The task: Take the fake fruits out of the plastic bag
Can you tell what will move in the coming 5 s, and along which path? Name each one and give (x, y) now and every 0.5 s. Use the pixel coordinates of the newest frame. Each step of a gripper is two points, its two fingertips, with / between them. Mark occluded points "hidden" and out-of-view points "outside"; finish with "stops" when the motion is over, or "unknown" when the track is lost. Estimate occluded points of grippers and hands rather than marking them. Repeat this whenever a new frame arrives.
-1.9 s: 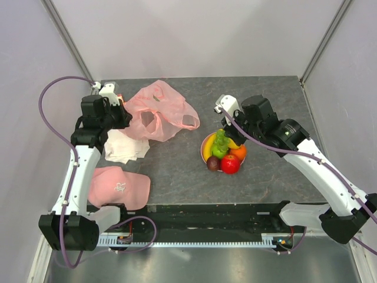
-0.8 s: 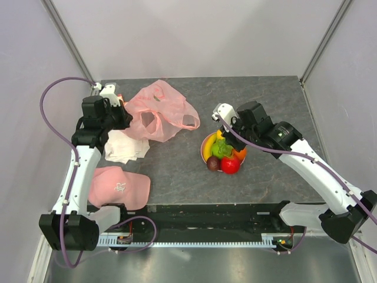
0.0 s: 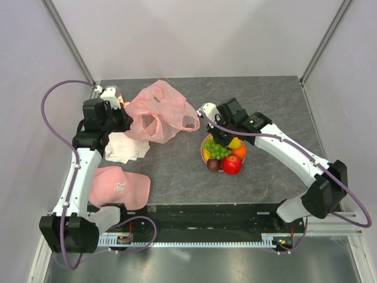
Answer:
green grape bunch: (216, 149) (215, 148) (204, 144) (193, 140) stops
dark purple round fruit: (213, 165) (212, 166) (201, 176) (189, 187) (186, 201) (188, 207) (188, 207) (188, 207) (188, 207) (188, 207) (192, 206)
robot's left gripper: (132, 119)/(132, 119) (131, 119)/(131, 119) (121, 116)/(134, 115) (134, 117)/(146, 122) (172, 119)/(180, 128) (190, 126)/(199, 137) (185, 133)/(194, 144) (182, 137)/(192, 146) (180, 139)/(184, 158) (181, 192)/(179, 212) (186, 199)/(185, 211)
robot's right gripper: (215, 141)/(215, 141) (215, 140)/(215, 140) (214, 137)/(215, 135) (213, 138)/(218, 131) (220, 121)/(231, 111) (256, 96)/(277, 90) (254, 98)/(275, 93) (252, 99)/(272, 94) (252, 101)/(272, 97) (250, 107)/(270, 103) (251, 109)/(271, 104)

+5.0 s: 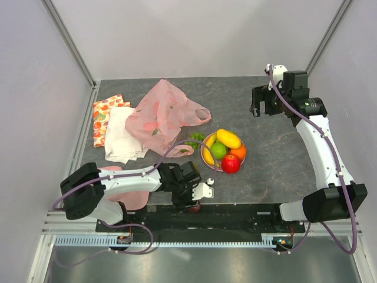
dark purple round fruit: (193, 206) (199, 206) (199, 206) (202, 184) (206, 162) (210, 157) (211, 162) hidden hidden hidden (215, 161)
robot's left gripper: (186, 200)/(185, 210) (200, 174)/(200, 184) (201, 191)/(196, 204) (203, 204)/(200, 211) (208, 157)/(208, 166) (213, 152)/(211, 162) (215, 160)/(212, 169) (216, 162)/(212, 171) (217, 159)/(213, 169) (219, 155)/(212, 173) (220, 150)/(213, 168)

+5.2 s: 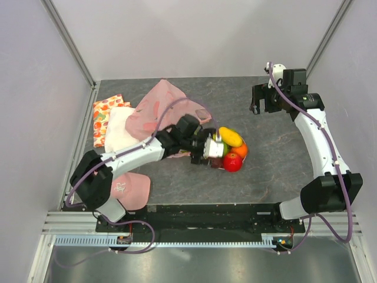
green grape bunch: (194, 141) (194, 141) (194, 141) (195, 141) (196, 140) (206, 132) (220, 133) (226, 139) (222, 141) (217, 145) (218, 148)
robot's left gripper: (213, 140)/(210, 159) (190, 123)/(198, 135) (187, 136)/(197, 145) (187, 141)/(192, 145) (191, 142)/(191, 142) (204, 117)/(204, 117) (222, 127)/(222, 127) (226, 129)/(226, 129) (221, 132)/(221, 132) (217, 135)/(217, 135) (224, 135)/(226, 137)
robot's right gripper: (251, 108)/(271, 104) (251, 102)/(271, 98) (251, 99)/(271, 95) (250, 99)/(270, 96) (250, 99)/(270, 96) (250, 99)/(270, 96) (254, 98)/(274, 95) (259, 99)/(280, 97) (260, 100)/(281, 98) stops

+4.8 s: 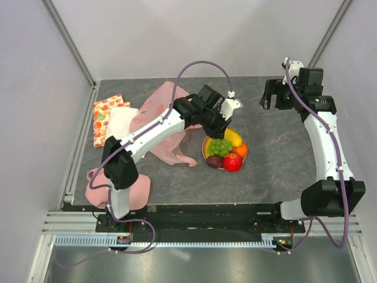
green grape bunch: (219, 147) (214, 149) (193, 151) (189, 153) (190, 154) (190, 155) (194, 146) (212, 124) (214, 135) (217, 138) (217, 137)
dark purple round fruit: (214, 161) (215, 162) (216, 176) (212, 178) stops
robot's left gripper: (222, 136)/(223, 138) (225, 131)/(230, 138) (218, 124)/(226, 135) (182, 152)/(192, 165) (190, 140)/(192, 157) (189, 148)/(187, 159) (194, 141)/(194, 141) (210, 120)/(210, 120) (212, 135)/(212, 135) (216, 140)/(216, 140) (215, 137)/(216, 145)

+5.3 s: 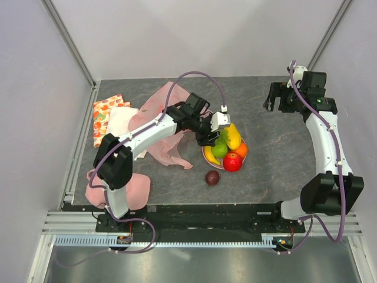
green grape bunch: (218, 136) (215, 133) (213, 132) (212, 132) (212, 131) (212, 131) (212, 132) (207, 130) (207, 131) (214, 136) (216, 137)
yellow mango: (233, 136) (233, 136) (234, 136) (234, 136) (234, 136) (234, 136) (236, 135) (252, 127) (264, 114) (263, 106) (264, 105)
robot's left gripper: (214, 135)/(215, 146) (209, 133)/(211, 147) (207, 122)/(211, 134) (213, 120)/(215, 130) (175, 99)/(181, 105) (158, 104)/(166, 112) (157, 107)/(165, 115) (158, 106)/(165, 114) (159, 105)/(166, 113) stops
robot's right gripper: (265, 105)/(284, 105) (264, 105)/(284, 105) (264, 105)/(284, 105) (266, 107)/(285, 108) (219, 117)/(229, 105) (209, 131)/(215, 120) (213, 133)/(216, 126) (208, 129)/(208, 128) (215, 128)/(216, 127) (219, 133)/(220, 132) (220, 141)/(223, 133)

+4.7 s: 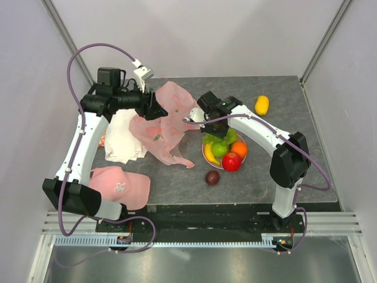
yellow mango: (262, 105) (266, 106) (262, 106) (263, 106) (258, 101) (254, 107) (236, 132) (233, 143) (233, 143) (234, 141) (234, 140)
robot's left gripper: (160, 106)/(167, 113) (161, 106)/(168, 113) (161, 105)/(168, 112) (159, 109)/(167, 115) (157, 113)/(165, 119) (157, 115)/(164, 122) (157, 115)/(165, 121) (157, 118)/(165, 124) (157, 119)/(165, 125) (186, 134)/(189, 147) (204, 173)/(205, 189)
robot's right gripper: (221, 137)/(221, 136) (220, 142)/(225, 130) (229, 115)/(237, 105) (257, 113)/(270, 108) (253, 107)/(267, 101) (248, 112)/(259, 107) (242, 140)/(244, 127) (240, 152)/(236, 138) (243, 152)/(238, 133) (251, 147)/(249, 126) (254, 136)/(266, 122)

